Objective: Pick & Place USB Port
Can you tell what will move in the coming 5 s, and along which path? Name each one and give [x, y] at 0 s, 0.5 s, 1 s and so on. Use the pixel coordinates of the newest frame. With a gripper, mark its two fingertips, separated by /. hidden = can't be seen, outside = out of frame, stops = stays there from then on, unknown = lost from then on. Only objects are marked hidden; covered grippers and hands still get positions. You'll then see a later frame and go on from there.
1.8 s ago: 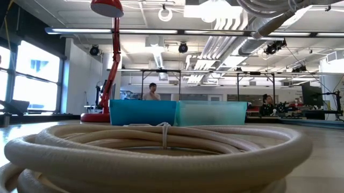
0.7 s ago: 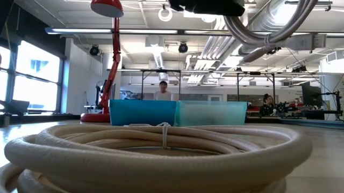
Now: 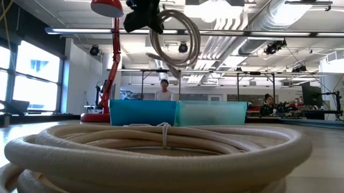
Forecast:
coiled white USB cable: [175, 41] [192, 54] [200, 88] [205, 94] [205, 105] stops
coiled white USB cable: [156, 163] [156, 163] [156, 163] [156, 163] [156, 163] [156, 163] [156, 163] [156, 163] [156, 163] [134, 163] [98, 157]
robot's left gripper: [161, 29]/[161, 30] [177, 50]/[177, 51] [187, 83]/[187, 83] [193, 83]/[195, 89] [202, 70]/[202, 76] [198, 43]/[195, 48] outside [139, 9]/outside [129, 75]/[136, 53] [103, 160]/[100, 165] [105, 160]/[103, 161]
robot's right gripper: outside outside outside outside outside outside/[281, 4] outside/[282, 6] outside/[285, 4] outside outside outside

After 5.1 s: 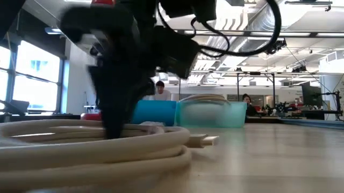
coiled white USB cable: [90, 155] [195, 53] hidden hidden hidden hidden hidden hidden hidden [223, 2] [218, 17]
robot's left gripper: [115, 155]/[114, 156] [175, 48]/[175, 48] outside outside outside outside outside outside outside outside outside

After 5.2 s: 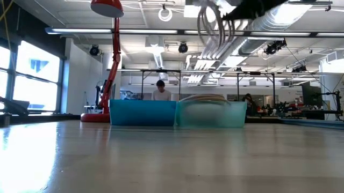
coiled white USB cable: [216, 27] [209, 70] [204, 105] stops
robot's left gripper: outside outside outside outside outside [159, 3]/[159, 3] outside outside [77, 38]/[77, 38] [77, 37]/[77, 37] [44, 6]/[44, 6]
robot's right gripper: [222, 13]/[222, 13] [212, 74]/[212, 74] [207, 97]/[207, 96] [214, 58]/[215, 60] [259, 17]/[254, 20] [282, 11]/[281, 12] outside outside outside outside [265, 31]/[265, 31]

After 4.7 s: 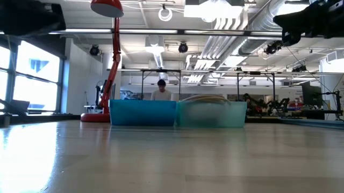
robot's left gripper: [60, 19]/[60, 19] [43, 29]/[43, 29] [39, 37]/[39, 37] [39, 36]/[39, 36] [49, 29]/[49, 29] [31, 30]/[31, 30] [25, 28]/[25, 28] [61, 38]/[61, 38] [60, 38]/[60, 38] [58, 40]/[58, 40] [61, 45]/[61, 45]
robot's right gripper: [275, 17]/[275, 17] [261, 43]/[261, 43] [264, 47]/[264, 47] [266, 46]/[266, 46] [277, 36]/[277, 36] [283, 12]/[283, 12] [286, 12]/[286, 12] [273, 31]/[273, 31] [267, 39]/[267, 39] stops

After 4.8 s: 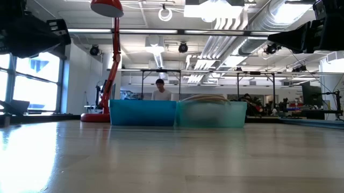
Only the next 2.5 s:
robot's left gripper: [56, 42]/[56, 42] [62, 46]/[62, 46] stops

